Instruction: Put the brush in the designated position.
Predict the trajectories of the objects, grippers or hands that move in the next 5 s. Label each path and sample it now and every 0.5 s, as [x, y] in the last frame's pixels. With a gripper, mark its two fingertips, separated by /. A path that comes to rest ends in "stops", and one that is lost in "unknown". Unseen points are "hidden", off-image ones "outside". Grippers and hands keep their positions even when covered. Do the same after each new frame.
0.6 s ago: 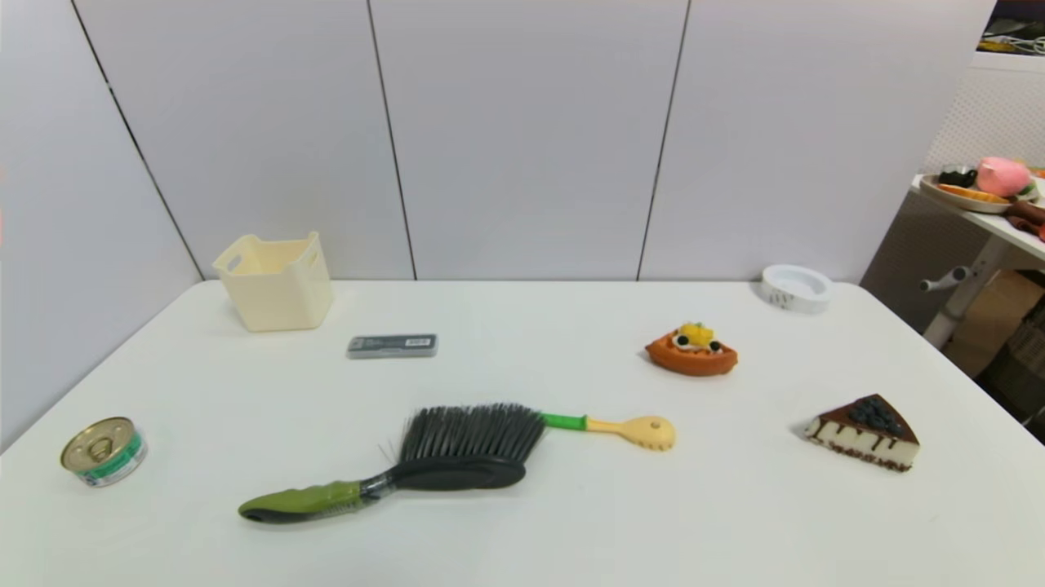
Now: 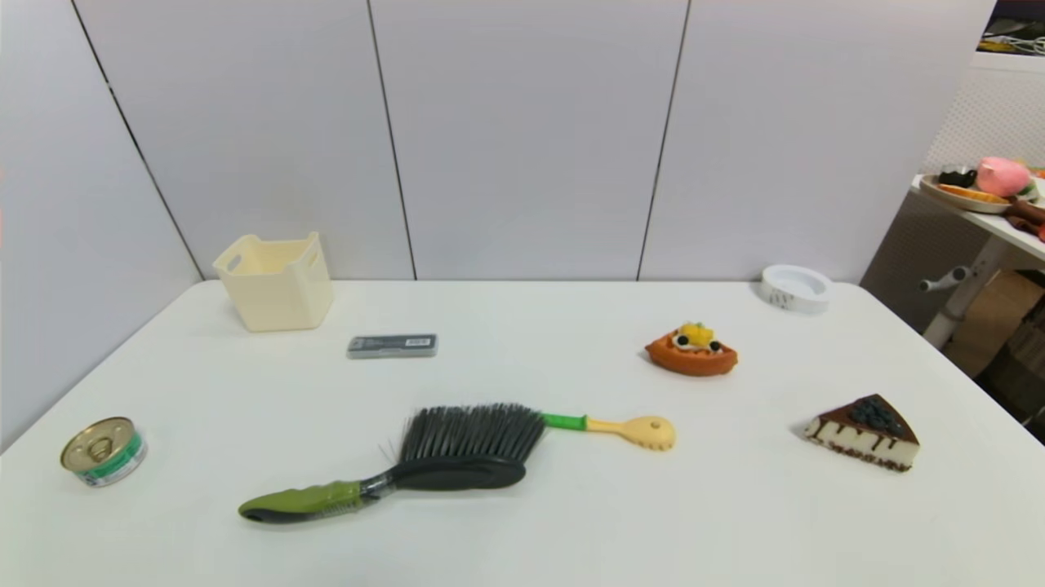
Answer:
robot's left gripper: outside outside/[99, 410] [265, 305]/[315, 375] [353, 385]/[363, 464] [379, 430]/[381, 518] [386, 427]/[392, 510] [395, 420]/[409, 499] [402, 433]/[415, 513] [408, 442]/[419, 522] [411, 440]/[422, 505] [415, 464]/[417, 475]

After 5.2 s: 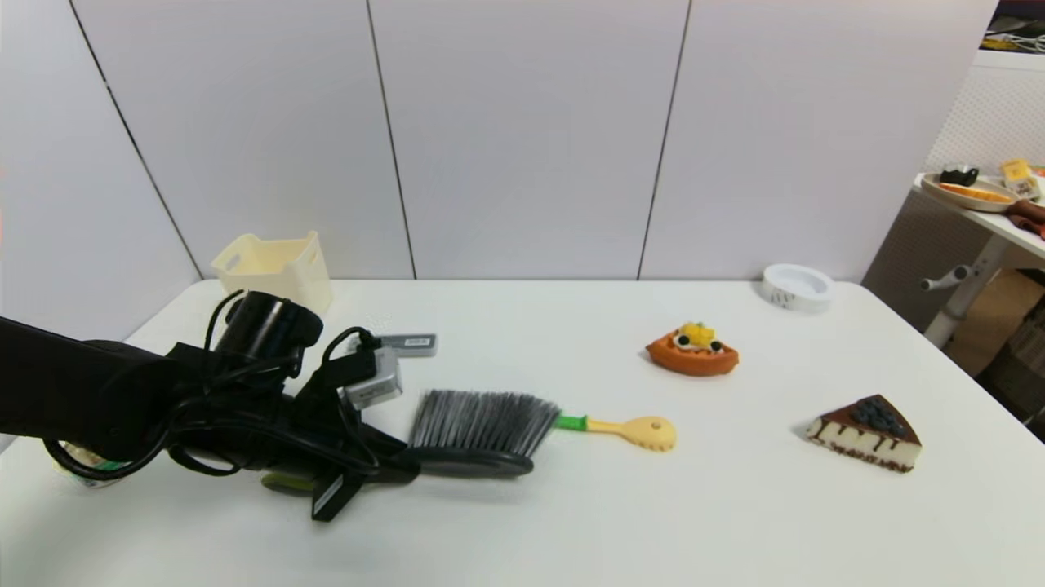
green-handled black brush: [436, 445] [422, 379] [342, 326] [295, 313] [281, 326] [285, 336] [290, 346] stops
small flat gray case: [392, 346] [392, 346] [392, 346] [392, 346] [394, 345] [403, 343] [411, 340] stops
robot's left gripper: [413, 460]/[415, 471] [398, 404]/[401, 415] [333, 341]/[337, 351] [258, 314]/[261, 324] [264, 345]/[266, 354] [267, 347]/[270, 371] [232, 355]/[237, 402] [72, 372]/[124, 455] outside/[52, 572] outside outside

